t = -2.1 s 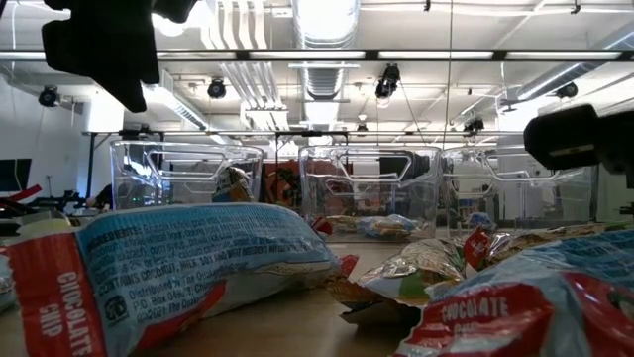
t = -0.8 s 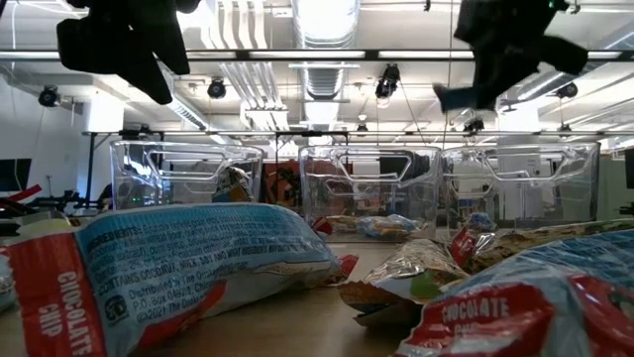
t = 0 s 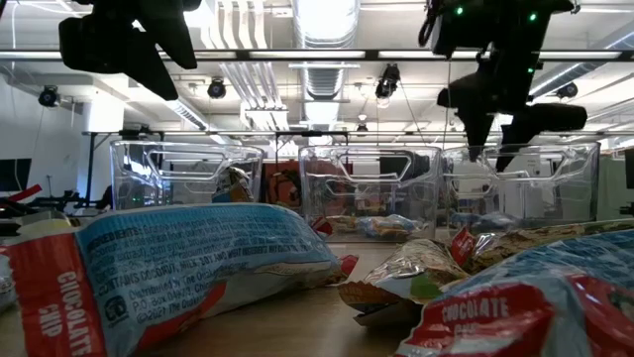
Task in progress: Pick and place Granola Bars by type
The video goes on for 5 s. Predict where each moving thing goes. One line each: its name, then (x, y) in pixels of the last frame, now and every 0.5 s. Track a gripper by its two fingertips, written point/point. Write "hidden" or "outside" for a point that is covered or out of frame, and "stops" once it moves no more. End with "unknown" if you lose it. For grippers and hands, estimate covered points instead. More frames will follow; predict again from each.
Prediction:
blue granola bar: hidden hidden hidden hidden hidden hidden (240, 88) (264, 89) (277, 92) (280, 94) (285, 92)
robot's left gripper: (179, 94)/(196, 66) outside outside outside outside (152, 1)/outside (262, 88)/(263, 87) (300, 83)/(300, 82) (297, 96)/(297, 95) (298, 95)/(299, 94) (301, 82)/(308, 74)
robot's right gripper: (495, 170)/(475, 162) (462, 117)/(454, 111) (447, 107)/(445, 104) (447, 108)/(445, 106) (447, 108)/(445, 106) (418, 68)/(418, 90) (353, 40)/(361, 76) (303, 48)/(317, 82) (298, 44)/(311, 81) (301, 62)/(307, 78) (302, 66)/(304, 70)

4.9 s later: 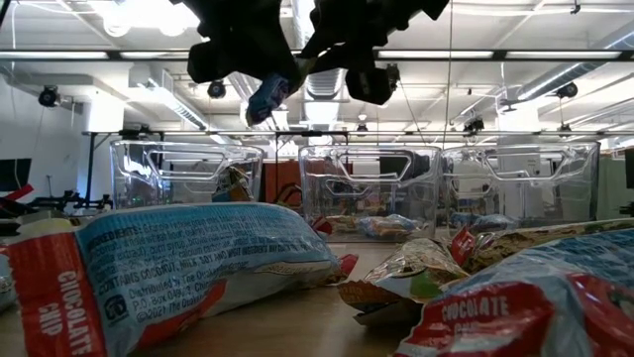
blue granola bar: (282, 88) (298, 107) (376, 144) (453, 181) (517, 211) (524, 215) (531, 219) stops
red and blue granola bar: (10, 278) (10, 278) (10, 278) (10, 278) (10, 278) (10, 279) (10, 281) (14, 253) (170, 52) hidden hidden
robot's left gripper: (303, 82)/(307, 78) (285, 80)/(299, 64) (243, 76)/(256, 57) (236, 81)/(249, 63) (189, 96)/(201, 75) outside/(13, 155) outside (53, 286)/(78, 275) (173, 65)/(176, 62) (184, 106)/(200, 99) (174, 28)/(184, 2)
robot's right gripper: (303, 66)/(304, 70) (319, 87)/(320, 90) (402, 70)/(404, 72) (486, 106)/(486, 106) (477, 138)/(473, 131) (473, 128)/(475, 124) (470, 129)/(472, 123) (463, 129)/(466, 122) (461, 129)/(464, 123) (463, 130)/(468, 126) (457, 109)/(451, 122)

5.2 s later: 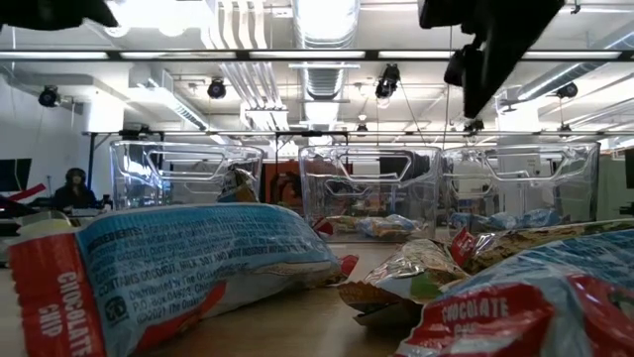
tan and blue granola bar: (550, 248) (550, 248) (544, 248) (472, 190) (313, 42) (334, 108) (355, 174) (371, 227) stops
robot's left gripper: (117, 14)/outside (64, 45)/(66, 8) (53, 42)/(47, 3) (30, 35)/outside (14, 28)/outside (21, 38)/outside (26, 30)/outside (91, 70)/(86, 35) (187, 110)/(160, 91) (264, 130)/(251, 125) (259, 138)/(244, 127)
robot's right gripper: (487, 92)/(471, 115) (573, 129)/(532, 165) (570, 255)/(544, 258) (538, 238)/(533, 239) (297, 41)/(299, 44) (210, 73)/(217, 83) (220, 71)/(239, 87) outside outside outside outside/(454, 6)

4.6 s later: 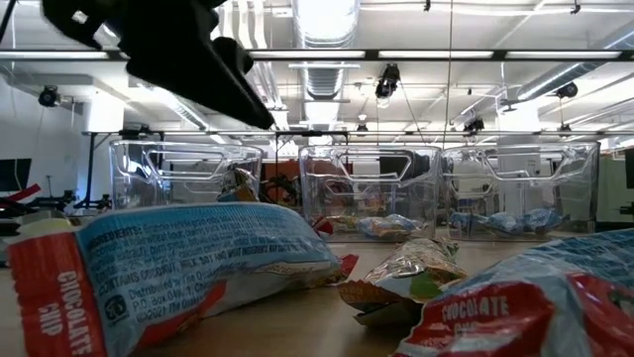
tan and blue granola bar: (216, 212) (216, 212) (216, 212) (223, 211) (256, 205) (302, 158) (344, 109) (356, 169) (372, 226) stops
red and blue granola bar: (176, 274) (176, 274) (176, 274) (179, 274) (193, 273) (208, 272) (217, 271) stops
robot's left gripper: (276, 120)/(267, 113) (244, 153)/(221, 143) (251, 158)/(210, 141) (254, 194)/(195, 194) (254, 246)/(210, 258) (269, 184)/(260, 183) (355, 113)/(362, 107) (353, 146)/(360, 137) (373, 101)/(382, 85) (260, 100)/(264, 74) (246, 123)/(260, 96)
robot's right gripper: outside (455, 6)/(456, 18) (463, 20)/(461, 32) (463, 20)/(460, 31) (460, 21)/(458, 31) (448, 8)/(449, 16) outside outside (451, 4)/(461, 6) (436, 17)/(445, 19) (423, 37)/(432, 41)

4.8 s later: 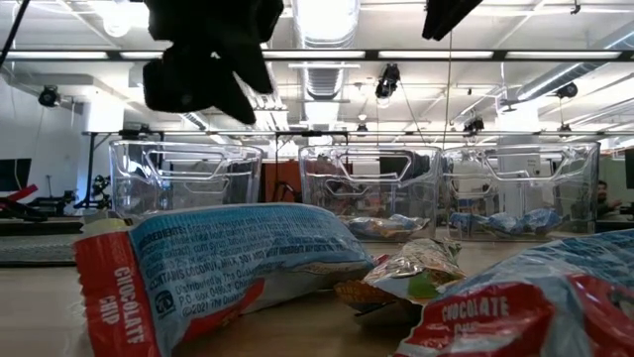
red and blue granola bar: hidden hidden hidden hidden hidden (232, 60) (227, 111) hidden hidden hidden hidden
robot's left gripper: (262, 115)/(274, 91) (232, 135)/(253, 92) (230, 208)/(265, 169) (242, 285)/(287, 261) (233, 281)/(247, 283) (301, 83)/(303, 81) (212, 128)/(214, 127) (222, 138)/(232, 116) (258, 5)/outside (273, 97)/(304, 60) (259, 188)/(323, 150)
robot's right gripper: (427, 39)/(435, 40) (421, 31)/(433, 36) (420, 31)/(434, 37) (420, 32)/(435, 38) (423, 40)/(437, 45) (419, 36)/(435, 41) (415, 21)/(434, 28) (415, 24)/(433, 30) (415, 39)/(427, 44) (421, 41)/(435, 50) (423, 43)/(431, 49)

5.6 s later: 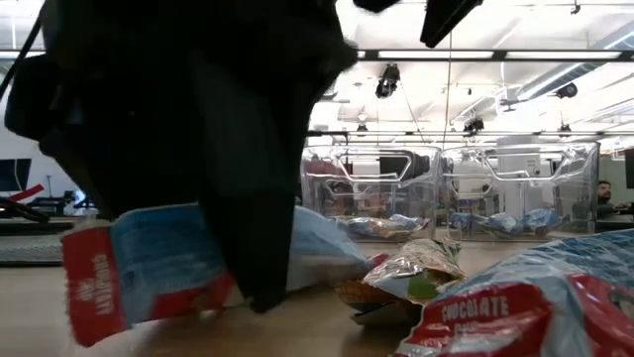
red and blue granola bar: (212, 264) (282, 126) (204, 71) (200, 169) (211, 220) stops
tan and green granola bar: (406, 281) (406, 281) (406, 281) (406, 281) (406, 281) (406, 281) (397, 279) (362, 182) (332, 63) (341, 123) (350, 182)
robot's left gripper: (189, 332)/(264, 332) (296, 170)/(303, 167) (197, 41)/(201, 38) (202, 119)/(215, 105) (201, 59)/(214, 33) outside outside outside outside outside outside
robot's right gripper: (425, 43)/(429, 48) (418, 37)/(425, 38) (428, 11)/(442, 18) (436, 26)/(443, 35) (523, 5)/(464, 34) (482, 208)/(401, 193) (454, 249)/(391, 239) (415, 247)/(403, 246) (325, 8)/(325, 8) (348, 131)/(353, 133) (380, 47)/(382, 63)

